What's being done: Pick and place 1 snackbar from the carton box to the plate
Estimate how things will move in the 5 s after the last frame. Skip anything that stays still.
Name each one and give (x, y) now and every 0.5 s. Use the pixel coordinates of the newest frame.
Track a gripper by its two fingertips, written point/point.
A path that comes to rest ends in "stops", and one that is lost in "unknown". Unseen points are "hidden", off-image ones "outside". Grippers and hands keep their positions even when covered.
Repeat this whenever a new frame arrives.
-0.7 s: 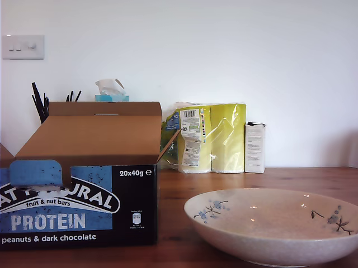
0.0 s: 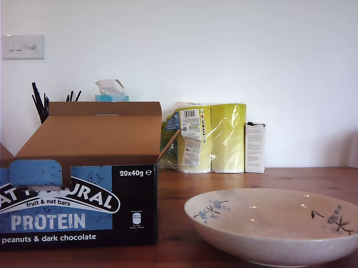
black robot gripper: outside outside outside (108, 123)/(138, 108) (109, 157)/(152, 143) (109, 171)/(153, 160) (108, 182)/(154, 173) (110, 194)/(157, 185) (126, 180)/(151, 175) (127, 169)/(151, 165) (118, 178)/(155, 173)

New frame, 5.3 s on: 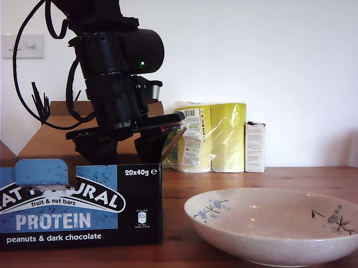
blue wrapped snack bar: hidden hidden (115, 127) (178, 71) (255, 71) (290, 176) (290, 204) (285, 223) stops
black robot gripper: (114, 192)/(157, 186) (121, 183)/(145, 180) (110, 126)/(133, 129) (168, 69)/(193, 65) (246, 78)/(271, 70) (282, 180)/(309, 178) (279, 199)/(310, 204) (276, 170)/(304, 173) (270, 55)/(274, 53) (166, 59)/(169, 57) (68, 27)/(72, 23)

